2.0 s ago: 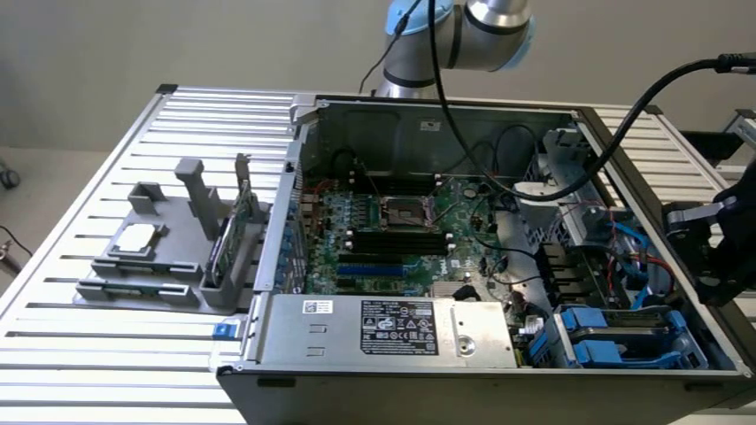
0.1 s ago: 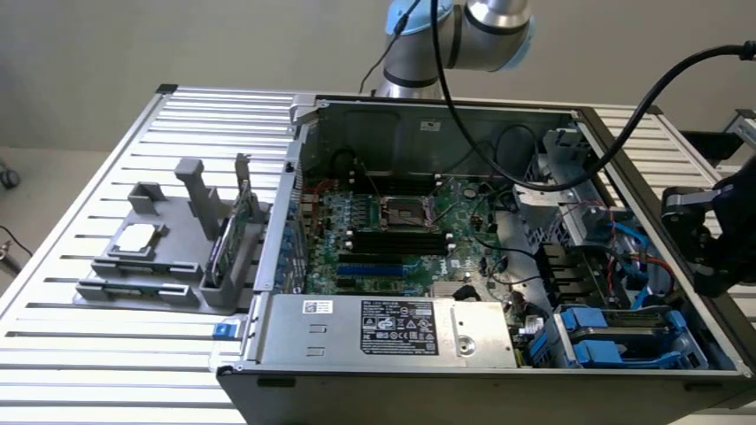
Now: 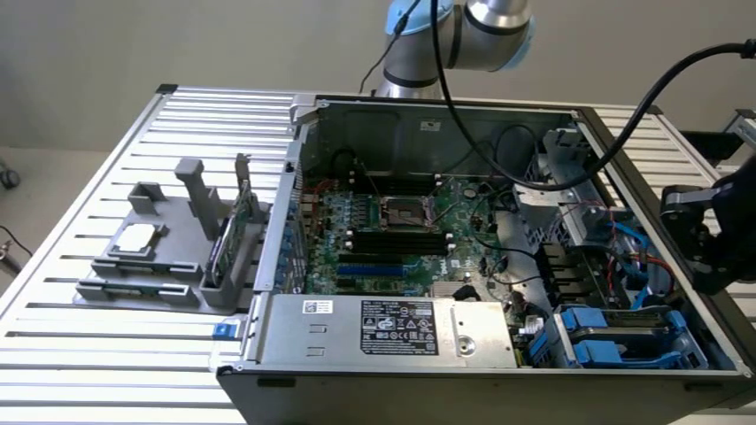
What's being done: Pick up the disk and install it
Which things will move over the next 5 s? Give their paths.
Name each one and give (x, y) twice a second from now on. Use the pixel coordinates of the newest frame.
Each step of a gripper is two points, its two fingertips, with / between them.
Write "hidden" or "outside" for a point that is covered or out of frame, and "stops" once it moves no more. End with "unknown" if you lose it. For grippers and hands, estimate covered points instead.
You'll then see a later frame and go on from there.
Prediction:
gripper: (698, 291)/(697, 291) (693, 283)/(692, 283) (694, 286)/(694, 286) (692, 292)/(692, 291) (686, 296)/(685, 295) (679, 298)/(679, 298) (679, 300)/(679, 300) (678, 302)/(677, 301) (673, 303)/(673, 303) stops

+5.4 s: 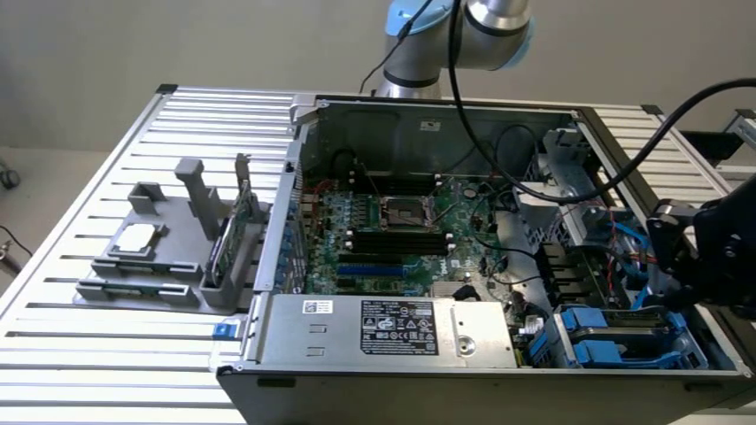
gripper: (668, 308)/(667, 308) (665, 310)/(664, 309) (662, 310)/(661, 309) (667, 314)/(650, 301) (670, 315)/(643, 294) stops

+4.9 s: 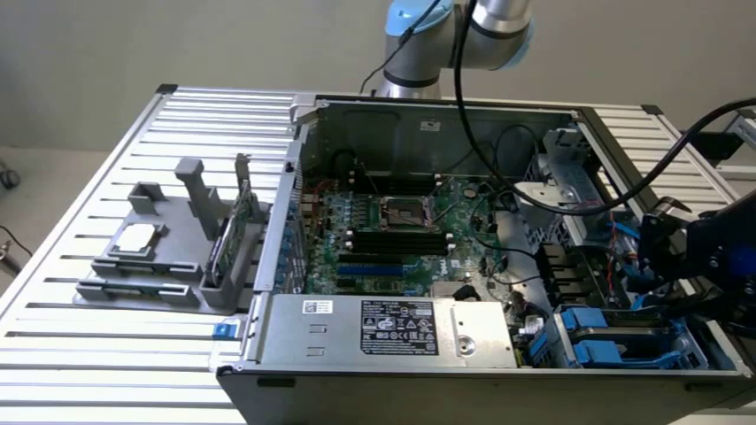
gripper: (667, 315)/(642, 294) (668, 313)/(644, 291) (668, 311)/(645, 290) (660, 303)/(653, 296) (657, 301)/(650, 295) (651, 300)/(644, 293) (644, 297)/(638, 290) stops

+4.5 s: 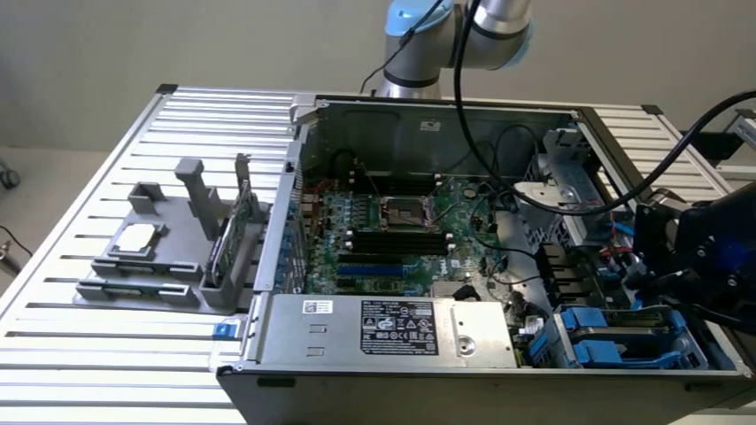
gripper: (638, 296)/(632, 289) (638, 297)/(632, 290) (640, 306)/(633, 300) (641, 310)/(634, 303) (644, 307)/(638, 300) (645, 307)/(638, 300) (645, 308)/(638, 301) (646, 314)/(640, 307) (648, 318)/(642, 311) stops

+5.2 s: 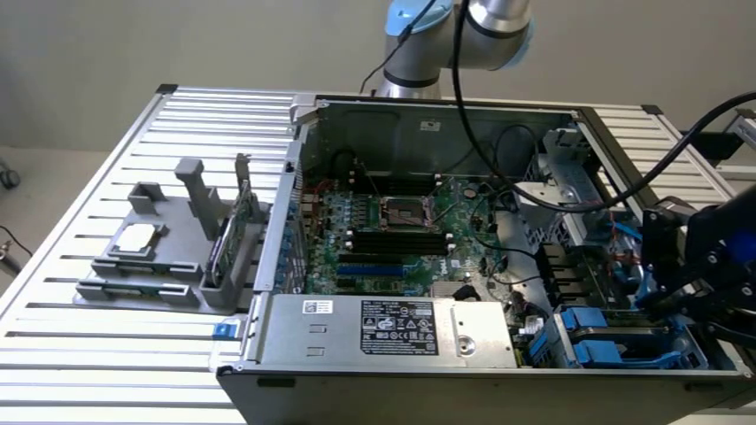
gripper: (650, 318)/(643, 311) (639, 318)/(632, 311) (631, 317)/(625, 310) (633, 311)/(626, 303) (634, 310)/(627, 303) (636, 311)/(630, 303) (637, 313)/(631, 305) stops

